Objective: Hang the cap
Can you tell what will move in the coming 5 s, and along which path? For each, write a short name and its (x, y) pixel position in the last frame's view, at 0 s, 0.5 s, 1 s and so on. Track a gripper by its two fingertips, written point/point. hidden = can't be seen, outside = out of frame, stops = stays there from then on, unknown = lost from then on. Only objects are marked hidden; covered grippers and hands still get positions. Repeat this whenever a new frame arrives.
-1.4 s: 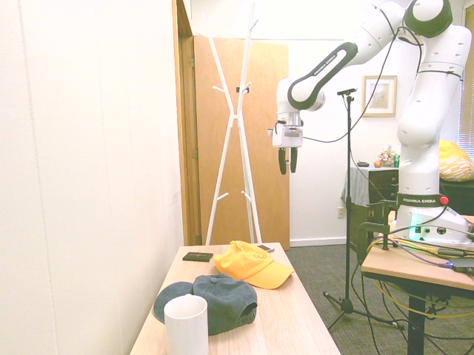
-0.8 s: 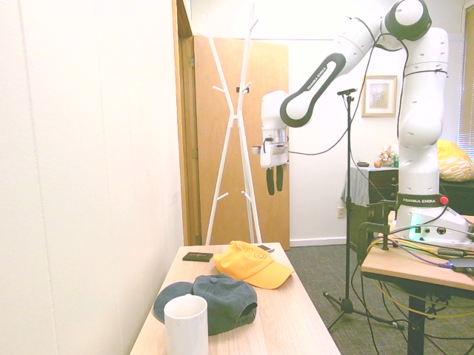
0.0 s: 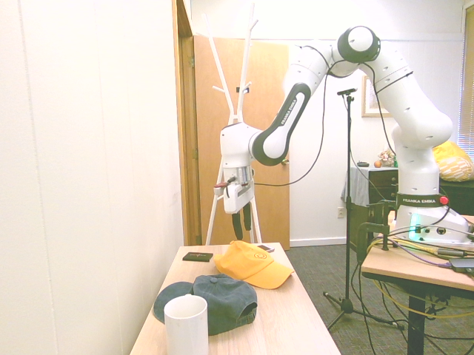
yellow baseball cap: (252, 265) (252, 265) (251, 265) (252, 265) (250, 260) (246, 227) (252, 181) (255, 143) (254, 117) (254, 91) (252, 86)
robot gripper: (239, 239)/(248, 230) (230, 251)/(238, 240) (230, 250)/(236, 242) (232, 249)/(235, 245) (233, 243)/(235, 240) (237, 208)/(239, 205) (246, 161)/(248, 159) (251, 124)/(252, 122) (250, 98)/(252, 96) (250, 72)/(252, 70) (248, 68)/(250, 66)

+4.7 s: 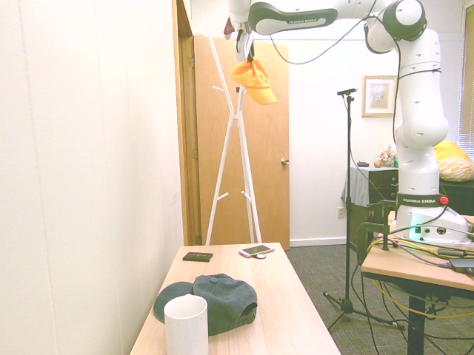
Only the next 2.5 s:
yellow baseball cap: (253, 81) (251, 90) (249, 100) (247, 107) (245, 109) (243, 111)
robot gripper: (250, 62)/(252, 60) (247, 72)/(249, 70) (244, 82)/(247, 79) (243, 89)/(246, 84) (242, 93)/(247, 83) (241, 95)/(247, 81)

